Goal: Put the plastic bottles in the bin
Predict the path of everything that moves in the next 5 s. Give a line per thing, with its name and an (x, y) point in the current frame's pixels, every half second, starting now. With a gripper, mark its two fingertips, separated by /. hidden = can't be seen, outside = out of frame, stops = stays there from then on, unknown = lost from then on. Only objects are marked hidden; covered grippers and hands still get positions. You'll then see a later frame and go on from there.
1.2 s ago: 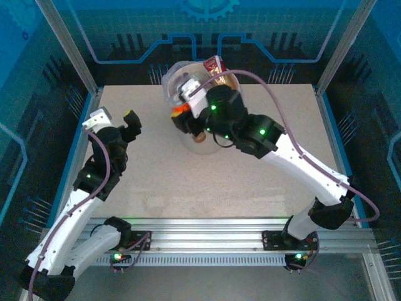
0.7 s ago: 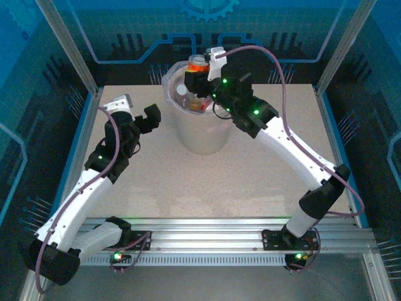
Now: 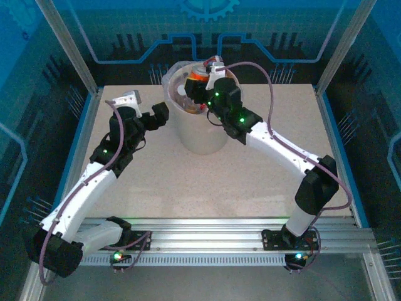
clear bottle with orange label: (198, 84) (200, 87) (202, 102) (204, 102) (206, 103) stops
robot's left gripper: (139, 109)/(162, 104) (142, 108)/(164, 103) (142, 106)/(164, 101) (141, 106)/(164, 101) (128, 110)/(152, 103) (115, 143)/(139, 135) (114, 151)/(137, 144) (118, 149)/(141, 145) (127, 147)/(148, 145) (129, 139)/(150, 138) (129, 140)/(150, 139)
robot's right gripper: (189, 79)/(200, 79) (190, 84)/(208, 82) (203, 77)/(229, 77) (218, 77)/(244, 78) (244, 87)/(271, 90) (271, 130)/(298, 133) (274, 150)/(299, 151) (268, 148)/(291, 147) (264, 143)/(286, 141) (259, 141)/(281, 138) (256, 143)/(277, 139)

